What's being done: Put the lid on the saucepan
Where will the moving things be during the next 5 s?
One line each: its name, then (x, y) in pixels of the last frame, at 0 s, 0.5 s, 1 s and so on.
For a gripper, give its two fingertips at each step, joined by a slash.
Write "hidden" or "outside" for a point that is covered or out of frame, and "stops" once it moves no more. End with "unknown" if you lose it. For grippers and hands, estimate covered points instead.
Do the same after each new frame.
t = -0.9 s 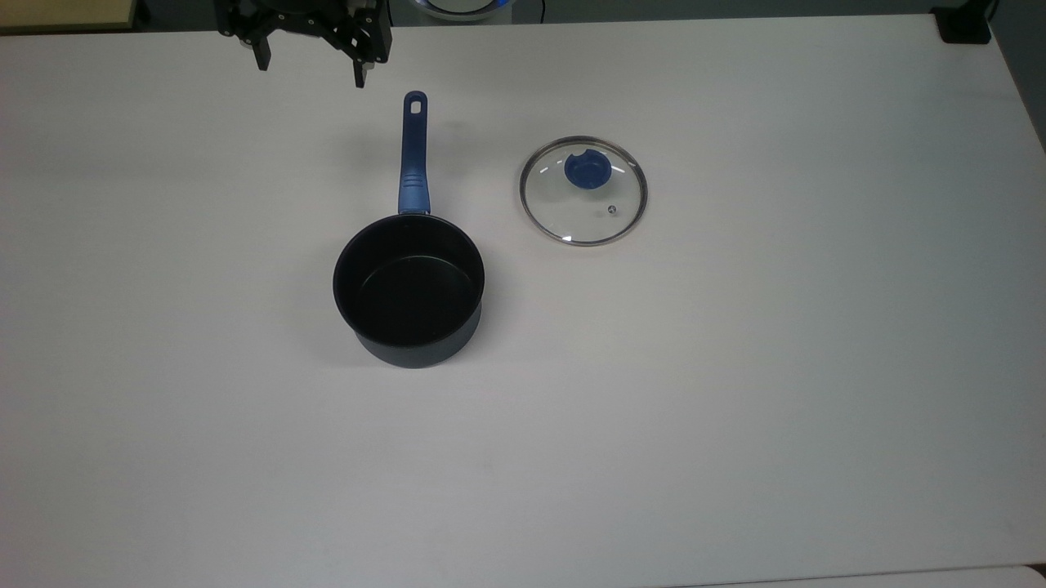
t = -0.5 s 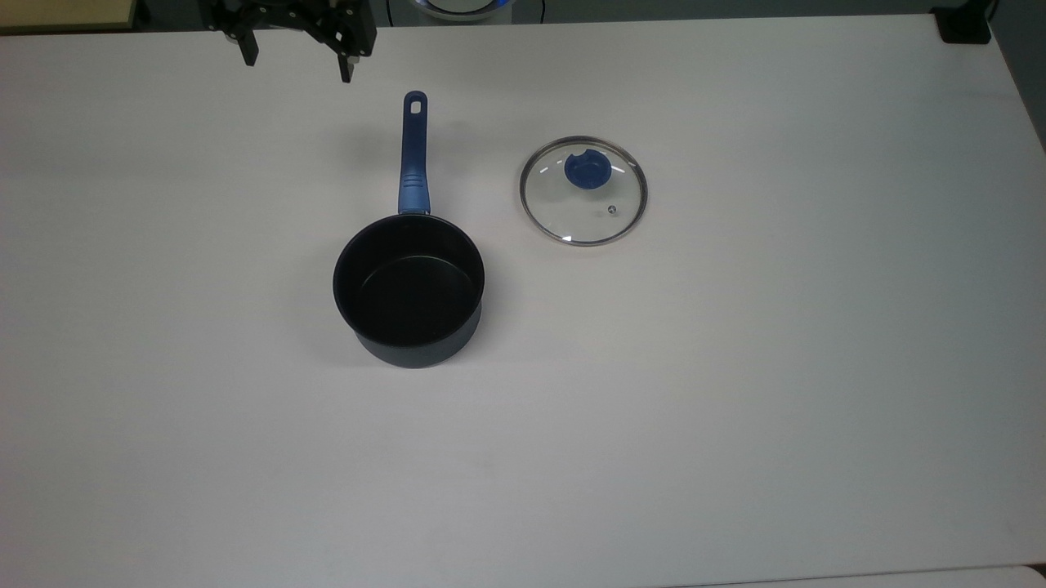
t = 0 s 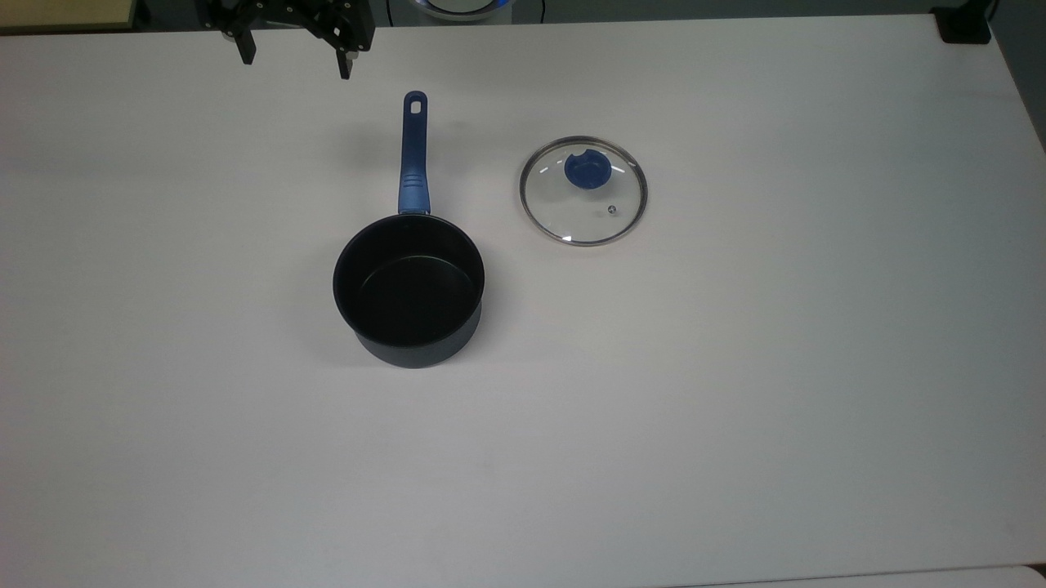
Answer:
glass lid with blue knob: (583, 189) (583, 189) (583, 189) (583, 189) (583, 189) (583, 189) (586, 189) (581, 183) (566, 175) (506, 174) (413, 205)
gripper: (257, 64)/(344, 76) (309, 77)/(397, 81) (462, 103)/(544, 96) (569, 136)/(637, 124) (567, 165)/(631, 154) (566, 181)/(629, 170) (569, 183)/(619, 174) (564, 184)/(608, 178) (559, 158)/(606, 152) (482, 154)/(538, 156) (387, 181)/(442, 191)

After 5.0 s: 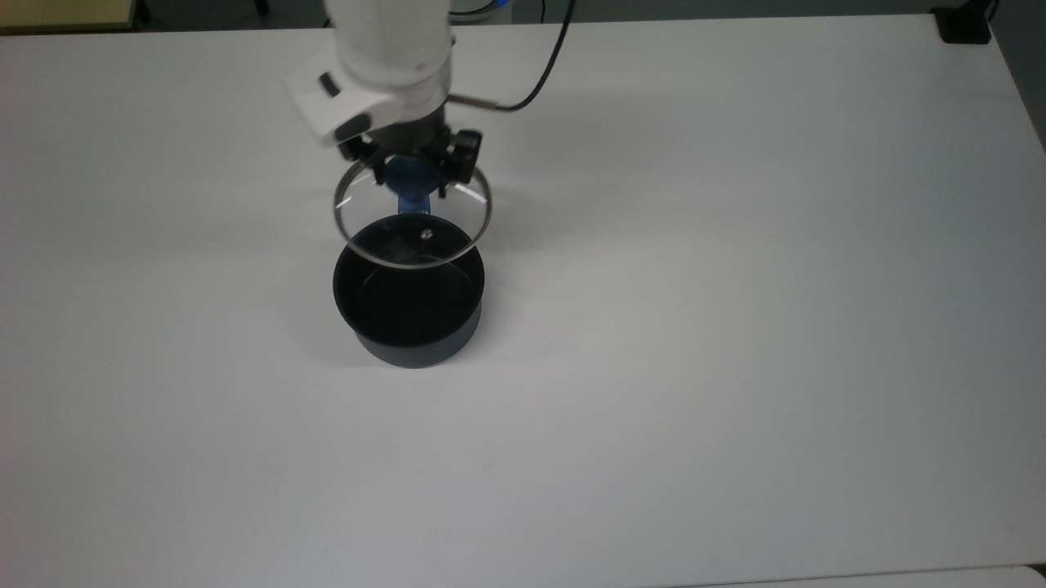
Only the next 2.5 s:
glass lid with blue knob: (412, 206) (404, 260) (408, 269) stops
gripper: (386, 182)/(441, 193) (380, 238)/(432, 252) (383, 253)/(436, 268) (385, 256)/(438, 271) (372, 246)/(448, 267) (340, 135)/(424, 144)

